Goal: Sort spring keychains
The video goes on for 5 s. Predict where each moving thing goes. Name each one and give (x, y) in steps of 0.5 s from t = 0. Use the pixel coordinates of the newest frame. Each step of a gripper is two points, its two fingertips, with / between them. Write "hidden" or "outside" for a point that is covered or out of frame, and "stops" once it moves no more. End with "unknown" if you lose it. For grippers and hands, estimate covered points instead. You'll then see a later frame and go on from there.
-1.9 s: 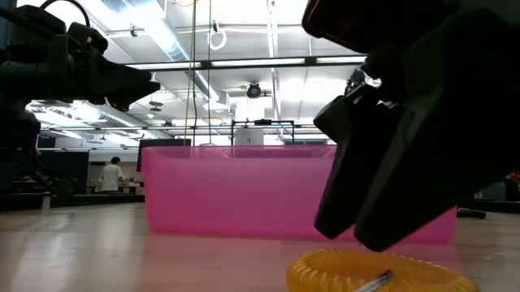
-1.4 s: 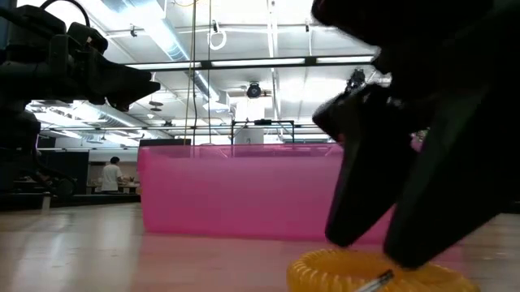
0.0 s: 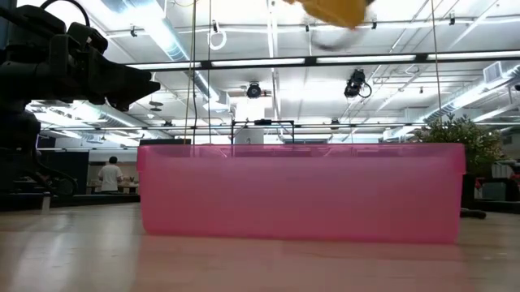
orange spring keychain: (327, 0) (285, 12) (260, 67) (261, 106) (264, 118) hidden hidden hidden hidden hidden hidden
right gripper: (318, 0)/(337, 0) (286, 8)/(293, 9) (261, 50)/(265, 54) (262, 91)/(266, 96) (265, 105)/(268, 108) (266, 108)/(269, 112) (276, 109)/(280, 113) (288, 128)/(292, 132) (303, 148)/(308, 152) (319, 169)/(326, 173) (316, 179)/(323, 182)

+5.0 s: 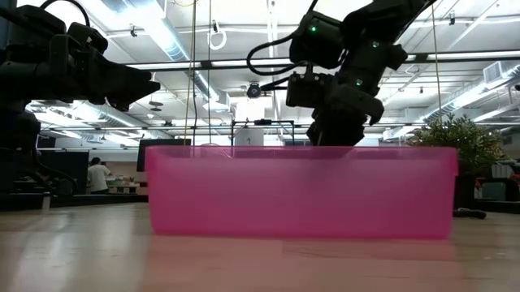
black spring keychain: (466, 213) (466, 213) (466, 213) (466, 213) (466, 213) (461, 213) (464, 213) hidden hidden (366, 144) (353, 130)
right gripper: (316, 179)/(323, 182) (311, 147)/(316, 150) (350, 124)/(354, 127) (386, 153)/(398, 156) (422, 182)/(442, 186) (440, 203)/(461, 206) (452, 212)/(463, 214) (440, 202)/(446, 203) (413, 182)/(418, 184) (361, 141)/(365, 144) (349, 126)/(352, 129)

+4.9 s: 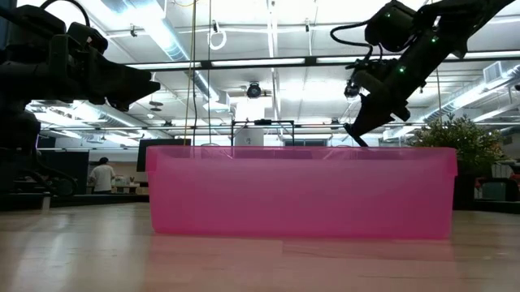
black spring keychain: (356, 136) (344, 104) (328, 66) (326, 50) (331, 44) (329, 52) (328, 100) (327, 159) (327, 217) stops
right gripper: (351, 133)/(354, 135) (340, 99)/(342, 103) (324, 58)/(326, 65) (320, 42)/(322, 50) (321, 36)/(324, 45) (320, 41)/(323, 49) (346, 49)/(358, 57) (380, 58)/(403, 66) (414, 67)/(448, 75) (502, 133)/(518, 140) (518, 203)/(518, 208)

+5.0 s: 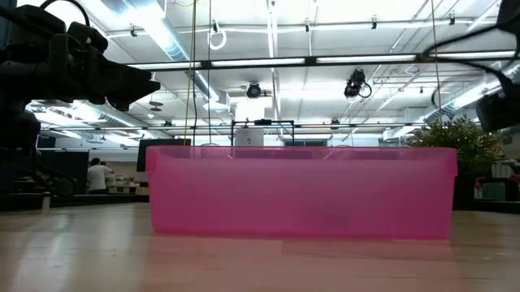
black spring keychain: hidden hidden (414, 131) (397, 108) (368, 69) (344, 37) (346, 43) (346, 34) (340, 103) (331, 216) (331, 216)
right gripper: (518, 203)/(518, 208) (473, 170)/(475, 174) (427, 137)/(431, 141) (392, 101)/(396, 107) (366, 65)/(368, 73) (344, 36)/(345, 47) (344, 36)/(340, 57) (341, 33)/(339, 58) (339, 31)/(338, 57) (337, 26)/(335, 49) (343, 16)/(339, 35)

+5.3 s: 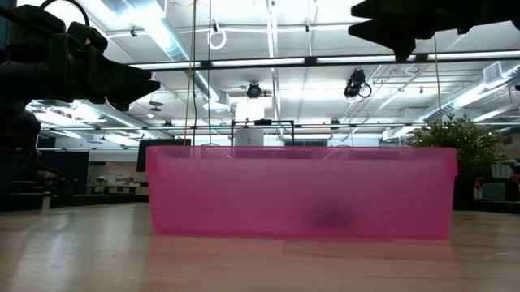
left gripper: (159, 86)/(151, 75) (159, 86)/(151, 75) (159, 86)/(151, 75) (159, 86)/(151, 75) (159, 85)/(151, 75) (159, 85)/(151, 74) (160, 88)/(154, 78) (161, 95)/(160, 89) (159, 90)/(160, 86) (155, 66)/(156, 59) (154, 52)/(157, 42)
right gripper: (351, 11)/(348, 30) (414, 0)/(402, 17) (463, 0)/(448, 2) (461, 3)/(442, 21) (459, 26)/(440, 44) (459, 53)/(438, 66) (452, 61)/(435, 74) (444, 60)/(431, 74) stops

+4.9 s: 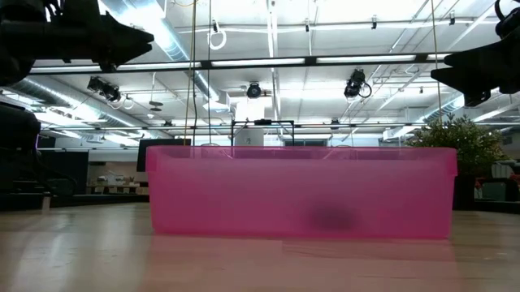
left gripper: (151, 47)/(154, 37) (166, 71)/(170, 62) (181, 94)/(186, 87) (179, 134)/(187, 129) (170, 166)/(178, 165) (166, 177)/(174, 176) (165, 185)/(173, 185) (165, 200)/(172, 200) (167, 206)/(172, 206) (169, 202)/(173, 202) (171, 193)/(174, 193)

